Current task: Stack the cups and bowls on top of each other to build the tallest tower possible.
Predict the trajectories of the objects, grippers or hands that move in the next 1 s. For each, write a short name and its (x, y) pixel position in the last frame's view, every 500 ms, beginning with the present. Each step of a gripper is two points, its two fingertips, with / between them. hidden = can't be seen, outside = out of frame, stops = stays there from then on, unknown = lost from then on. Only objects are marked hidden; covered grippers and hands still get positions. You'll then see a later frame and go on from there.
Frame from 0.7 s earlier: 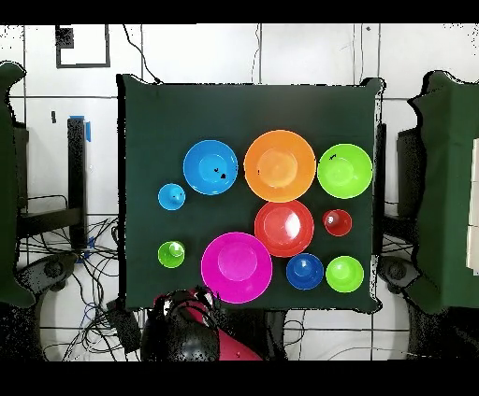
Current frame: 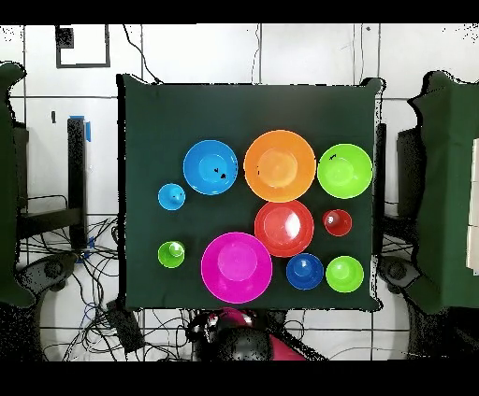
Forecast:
gripper: (220, 316)/(237, 315) (279, 322)/(294, 325) (307, 322)/(323, 324)

